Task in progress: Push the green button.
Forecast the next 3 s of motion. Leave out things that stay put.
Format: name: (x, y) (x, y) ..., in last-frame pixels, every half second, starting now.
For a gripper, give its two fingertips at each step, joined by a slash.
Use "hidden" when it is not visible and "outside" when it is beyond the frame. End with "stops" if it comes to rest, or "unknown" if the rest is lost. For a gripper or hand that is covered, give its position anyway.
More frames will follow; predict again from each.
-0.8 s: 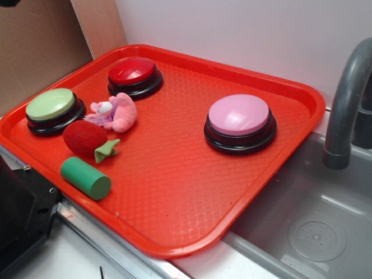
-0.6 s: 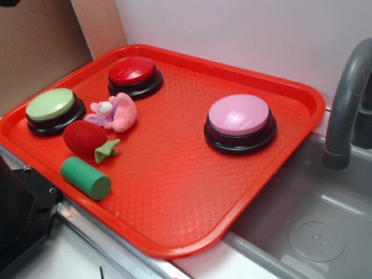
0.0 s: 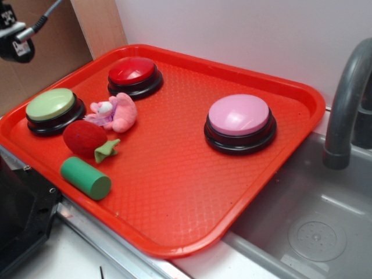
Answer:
robot's right gripper: outside/(29, 56) outside/(33, 75) (27, 95)/(65, 92) (32, 101)/(71, 98) (27, 103)/(67, 101) (20, 95)/(61, 93) (22, 85)/(62, 84)

